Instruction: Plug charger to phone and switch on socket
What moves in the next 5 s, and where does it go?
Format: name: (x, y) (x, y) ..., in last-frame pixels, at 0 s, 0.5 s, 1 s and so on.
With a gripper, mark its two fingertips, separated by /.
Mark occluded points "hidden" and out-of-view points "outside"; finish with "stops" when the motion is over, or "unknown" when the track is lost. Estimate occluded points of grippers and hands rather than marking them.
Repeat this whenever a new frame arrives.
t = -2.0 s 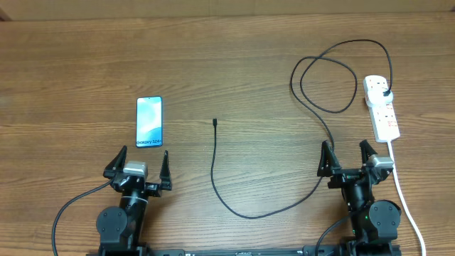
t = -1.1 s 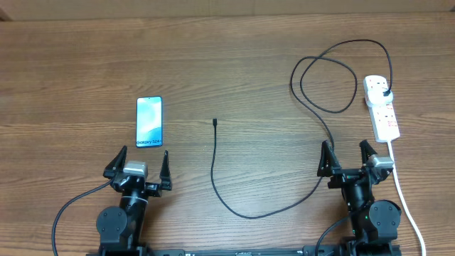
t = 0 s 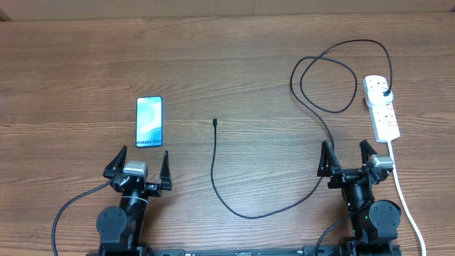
robot's left gripper: (127, 148)/(165, 152) (127, 148)/(165, 152) (127, 148)/(165, 152) (127, 148)/(165, 152) (127, 148)/(165, 152) (127, 148)/(166, 152) (127, 148)/(165, 152) (127, 148)/(165, 152) (128, 147)/(166, 151) (125, 144)/(164, 147) (116, 110)/(158, 113)

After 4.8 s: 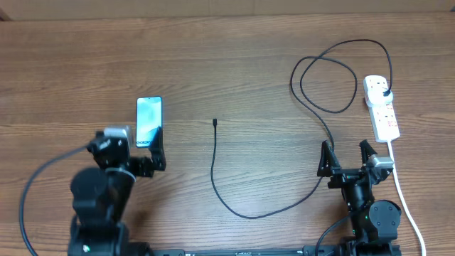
blue-screen Galaxy phone: (149, 122) (149, 122) (149, 122) (149, 122) (149, 122) (149, 122) (150, 122) (156, 125) (159, 126) (160, 125) (165, 121)
robot's left gripper: (118, 125)/(159, 128) (115, 89)/(157, 92) (127, 86)/(164, 86) (132, 106)/(165, 103) (134, 116)/(165, 114) (135, 119)/(166, 115) (139, 121)/(164, 117) (144, 124)/(172, 120) (147, 123)/(177, 128) (149, 122)/(176, 128) (151, 121)/(177, 118)

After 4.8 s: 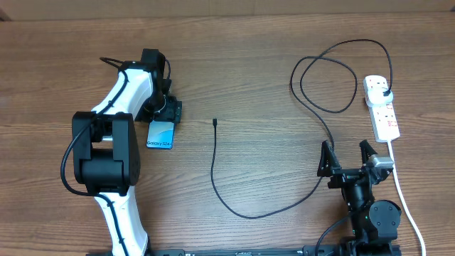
blue-screen Galaxy phone: (161, 124) (172, 116) (182, 109) (192, 102) (208, 97) (220, 87) (220, 84) (209, 79) (200, 75) stops
robot's left gripper: (151, 121)/(176, 122) (153, 121)/(176, 115) (158, 109)/(181, 100) (185, 102)/(204, 88) (204, 103)/(216, 81) (216, 97)/(222, 70) (216, 94)/(221, 66) (211, 91)/(214, 63) (199, 87)/(200, 59) stops

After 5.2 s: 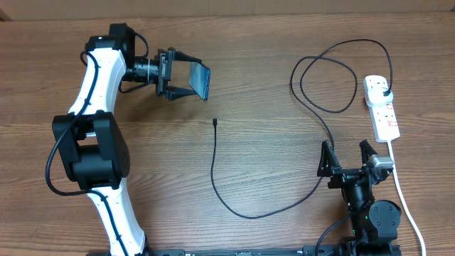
blue-screen Galaxy phone: (199, 80) (188, 110) (173, 116) (159, 122) (159, 122) (159, 122) (164, 119) (154, 116) (150, 116) stops
robot's left gripper: (197, 88)/(200, 62) (182, 113)/(199, 97) (152, 123)/(174, 113) (147, 122)/(170, 113) (147, 122)/(170, 113) (147, 122)/(170, 113) (153, 121)/(176, 110) (143, 119)/(164, 106) (136, 119)/(157, 105) stops
robot's right gripper: (326, 142)/(361, 141) (326, 142)/(361, 141) (325, 142)/(361, 141) (306, 147)/(337, 139) (300, 116)/(328, 117) (254, 114)/(280, 124) (231, 113)/(249, 118) (221, 116)/(235, 119) (212, 131)/(222, 132) (207, 131)/(214, 132) (208, 132)/(211, 133)

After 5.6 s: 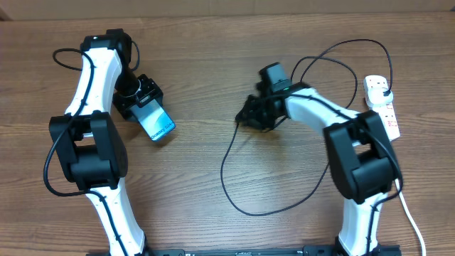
blue-screen Galaxy phone: (151, 116) (181, 110) (189, 100) (194, 98) (195, 98) (198, 100) (227, 81) (248, 66) (257, 53) (238, 44) (231, 41)
robot's left gripper: (140, 120)/(160, 106) (171, 116)/(188, 98) (184, 110)/(195, 88) (193, 108)/(202, 85) (193, 107)/(202, 85) (192, 111)/(205, 80) (199, 94)/(215, 70) (197, 64)/(216, 45) (207, 62)/(222, 43) (208, 39)/(221, 19) (214, 33)/(221, 18)
robot's right gripper: (239, 119)/(245, 123) (228, 108)/(243, 116) (204, 109)/(218, 116) (201, 103)/(209, 108) (202, 101)/(206, 104) (203, 103)/(204, 103) (231, 89)/(231, 89) (268, 66)/(269, 66) (257, 61)/(257, 61) (230, 56)/(230, 56) (225, 51)/(225, 51)

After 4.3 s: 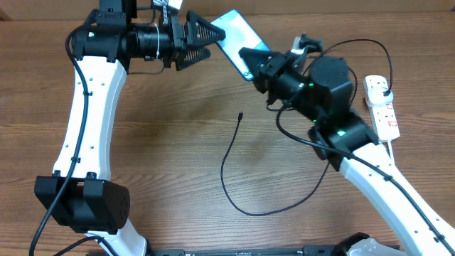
blue-screen Galaxy phone: (242, 45) (234, 42) (227, 39) (224, 38) (218, 40) (191, 60) (178, 76) (174, 67) (180, 67) (189, 73) (190, 72)
black charger cable plug: (240, 116) (240, 116) (240, 116) (240, 116) (240, 116) (240, 116) hidden hidden hidden hidden (231, 111)
robot's left gripper: (209, 50)/(222, 32) (212, 38)/(223, 19) (216, 30)/(220, 19) (225, 27)/(225, 26) (223, 28)/(223, 28) (184, 51)/(184, 51) (175, 73)/(175, 73) (174, 55)/(174, 55) (186, 62)/(186, 62) (190, 65)/(190, 64) (190, 67)/(191, 66)
robot's right gripper: (242, 55)/(242, 55) (226, 52)/(226, 52) (225, 48)/(225, 48) (226, 44)/(226, 44) (226, 39)/(223, 55) (228, 77)/(240, 101) (233, 106)/(256, 114) (239, 114)/(249, 118) (237, 121)/(246, 125) (231, 121)/(238, 125) (232, 121)/(232, 121)

